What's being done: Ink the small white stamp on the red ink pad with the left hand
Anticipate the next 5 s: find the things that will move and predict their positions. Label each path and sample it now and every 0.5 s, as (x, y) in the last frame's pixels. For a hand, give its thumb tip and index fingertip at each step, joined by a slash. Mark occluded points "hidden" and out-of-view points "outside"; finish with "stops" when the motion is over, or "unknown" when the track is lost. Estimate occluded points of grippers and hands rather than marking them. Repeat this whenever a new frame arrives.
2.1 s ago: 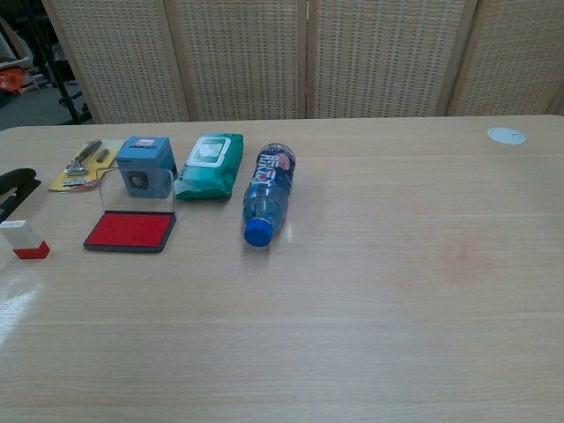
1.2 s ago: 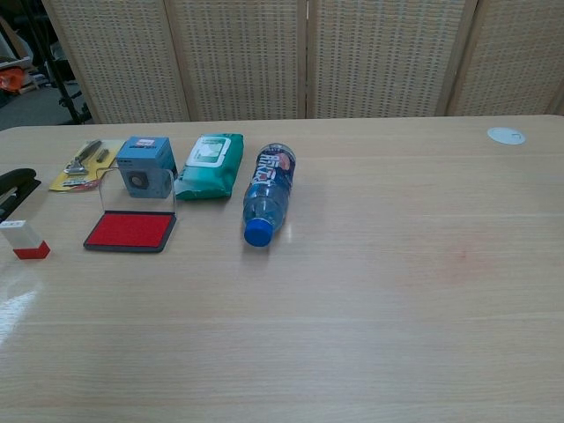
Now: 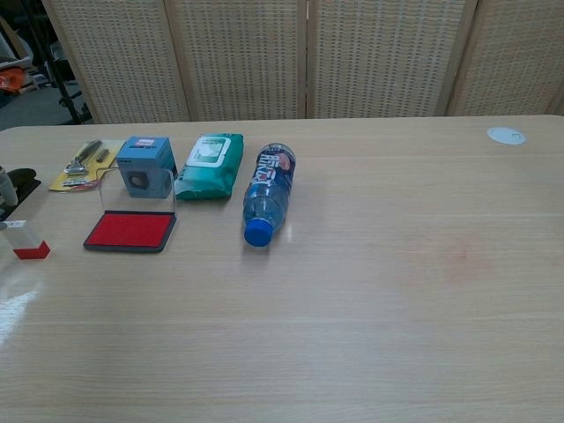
small white stamp with red base: (25, 240) (25, 240) (25, 240) (25, 239) (28, 234) (63, 202) (96, 202) (110, 213) (115, 218) stops
left robot hand: (4, 226)/(13, 204) (4, 226)/(14, 209) (12, 230)/(20, 214) (17, 235)/(23, 220) (19, 230)/(23, 218) (56, 196)/(61, 183) (90, 195)/(97, 183) (105, 207)/(111, 195) (111, 212)/(117, 201) (114, 216)/(120, 204) (113, 217)/(119, 204)

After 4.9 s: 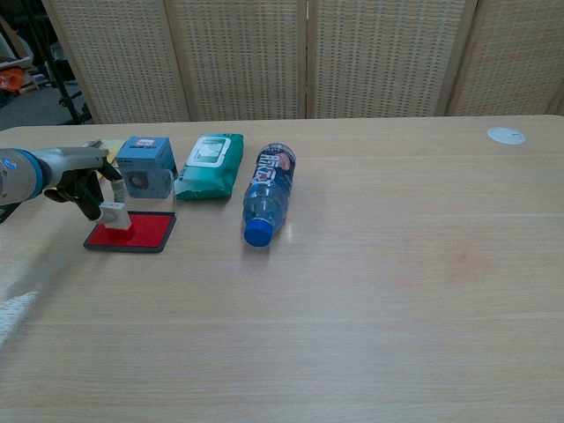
small white stamp with red base: (117, 221) (117, 220) (104, 212) (71, 203) (45, 220) (43, 233) (41, 234) (37, 233) (37, 235) (37, 240) (36, 241)
left robot hand: (113, 217)/(119, 204) (113, 218)/(119, 204) (97, 209)/(105, 195) (62, 198)/(69, 185) (36, 216)/(44, 203) (35, 228)/(44, 216) (35, 227)/(45, 216) (31, 226)/(42, 215) (30, 227)/(41, 216) (25, 231)/(40, 219) (8, 212)/(31, 188)

